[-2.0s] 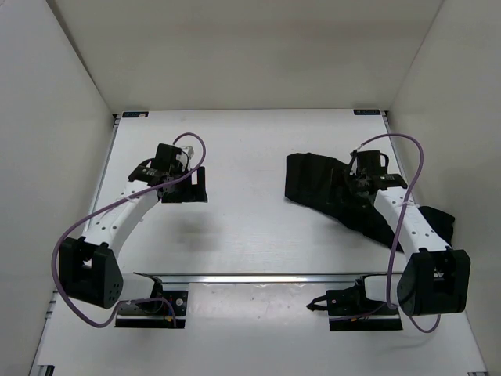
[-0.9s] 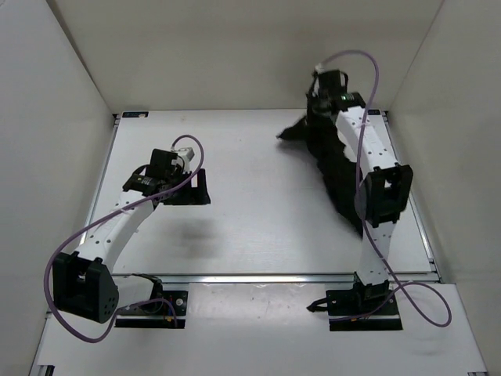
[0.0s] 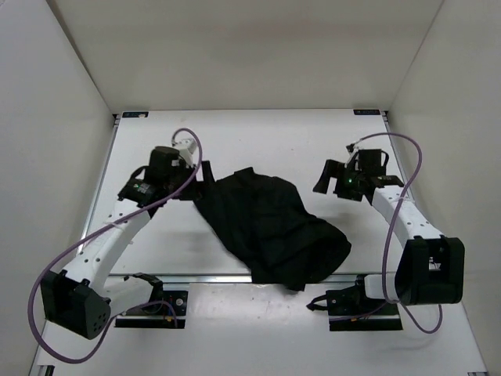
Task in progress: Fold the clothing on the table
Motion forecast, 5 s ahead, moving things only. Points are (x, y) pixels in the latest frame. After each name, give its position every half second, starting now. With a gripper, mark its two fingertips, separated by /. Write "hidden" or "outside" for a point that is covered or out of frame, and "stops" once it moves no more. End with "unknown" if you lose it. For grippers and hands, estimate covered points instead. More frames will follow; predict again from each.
black pleated skirt: (272, 230) (274, 231) (267, 224) (259, 217) (255, 212) (257, 209) (275, 177) (268, 175) (268, 175) (264, 176) (254, 178)
robot's left gripper: (198, 190)/(221, 190) (220, 227)/(241, 228) (223, 222)/(224, 222) (214, 193)/(214, 193) (215, 188)/(215, 188) (215, 188)/(215, 188) (211, 189)/(211, 189) (205, 171)/(216, 168) (224, 225)/(236, 223) (231, 226)/(244, 222) (221, 224)/(224, 223)
robot's right gripper: (314, 189)/(336, 194) (302, 198)/(323, 198) (282, 240)/(298, 232) (274, 234)/(291, 221) (256, 236)/(269, 215) (263, 208)/(263, 208) (351, 151)/(364, 154) (326, 192)/(348, 194) (322, 202)/(340, 202) (315, 200)/(315, 200) (307, 207)/(308, 207)

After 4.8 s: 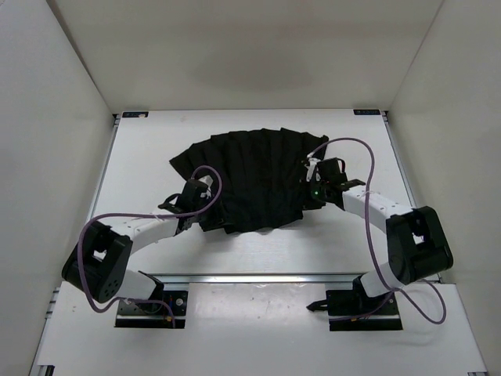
black pleated skirt: (254, 176) (255, 179) (255, 179) (255, 179) (261, 148) (257, 122) (266, 162) (280, 153) (276, 157) (262, 200) (253, 210)
robot's left gripper: (223, 225)/(235, 222) (215, 223)/(215, 223) (207, 225)/(217, 222) (216, 227)/(216, 227) (219, 180)/(219, 180) (213, 123)/(213, 123) (205, 216)/(205, 216) (230, 143)/(230, 143) (220, 123)/(220, 123) (206, 195)/(206, 195) (209, 190)/(213, 189)
robot's right gripper: (296, 207)/(297, 206) (309, 216)/(319, 218) (301, 221)/(313, 222) (302, 226)/(304, 226) (302, 172)/(302, 172) (318, 127)/(318, 127) (306, 231)/(306, 231) (317, 164)/(317, 164) (326, 128)/(326, 128) (307, 202)/(307, 202) (299, 185)/(303, 186)

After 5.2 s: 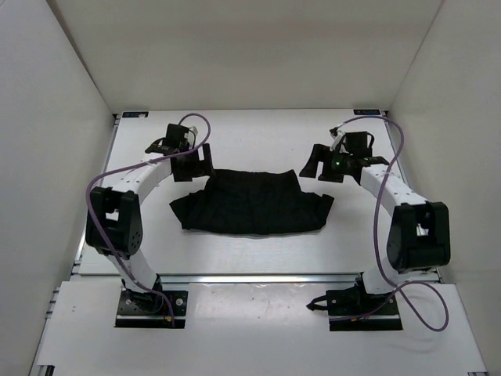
black pleated skirt: (252, 204) (252, 204) (252, 204) (251, 195) (252, 186) (249, 183) (243, 185) (240, 185) (240, 183) (239, 183) (233, 186)
robot's left gripper: (193, 178)/(216, 174) (199, 217)/(207, 216) (194, 217)/(202, 217) (203, 205)/(210, 205) (235, 198)/(240, 198) (237, 199)/(242, 198) (236, 199)/(240, 198) (228, 198)/(232, 196) (200, 170)/(205, 168) (227, 181)/(228, 181) (213, 203)/(217, 202)
robot's right gripper: (301, 174)/(317, 177) (312, 216)/(332, 219) (310, 215)/(326, 218) (319, 197)/(319, 197) (279, 155)/(279, 155) (242, 181)/(242, 181) (224, 179)/(224, 179) (226, 179)/(239, 175) (258, 173)/(259, 173) (252, 178)/(252, 178) (273, 179)/(275, 178)

